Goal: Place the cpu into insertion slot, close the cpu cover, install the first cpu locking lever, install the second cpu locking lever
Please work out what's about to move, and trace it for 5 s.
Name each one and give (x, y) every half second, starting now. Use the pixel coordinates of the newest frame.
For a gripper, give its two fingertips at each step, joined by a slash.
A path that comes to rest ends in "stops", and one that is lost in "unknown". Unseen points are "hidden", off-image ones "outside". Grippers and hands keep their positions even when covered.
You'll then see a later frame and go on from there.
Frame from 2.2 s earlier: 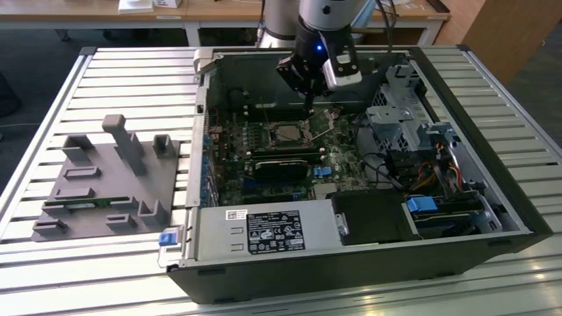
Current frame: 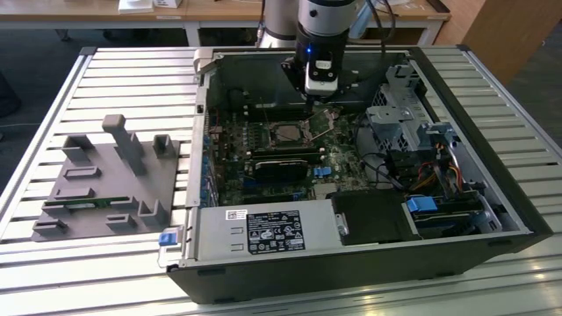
gripper: (310, 116)/(310, 116) (310, 117)/(310, 116) (311, 117)/(311, 117) (314, 118)/(313, 118) (315, 120)/(315, 119) (316, 122)/(315, 121) (316, 123)/(316, 122) (320, 123)/(319, 123) (323, 123)/(322, 123) stops

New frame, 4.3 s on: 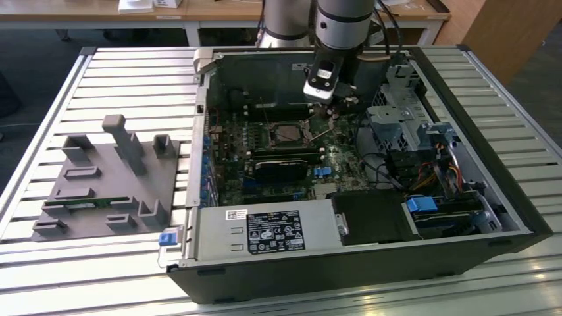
gripper: (325, 123)/(324, 123) (326, 123)/(326, 123) (326, 125)/(326, 125) (327, 126)/(326, 126) (328, 126)/(328, 126) (331, 126)/(331, 126) (333, 126)/(333, 126) (333, 126)/(333, 125) (335, 125)/(335, 125) (337, 123)/(337, 123) (340, 122)/(339, 122)

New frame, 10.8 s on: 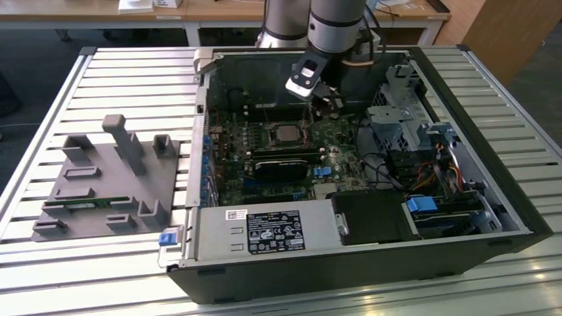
metal cpu socket cover: (307, 118) (305, 119) (303, 120) (301, 120) (299, 121) (298, 121) (296, 123) (294, 124) (293, 126) stops
gripper: (316, 125)/(315, 124) (312, 125)/(312, 125) (308, 126)/(308, 126) (306, 129)/(306, 128) (304, 129)/(303, 129) (304, 130)/(303, 129) (302, 131)/(302, 131) (294, 132)/(294, 132) (289, 133)/(289, 133) (285, 134)/(285, 134) (282, 136)/(282, 135)

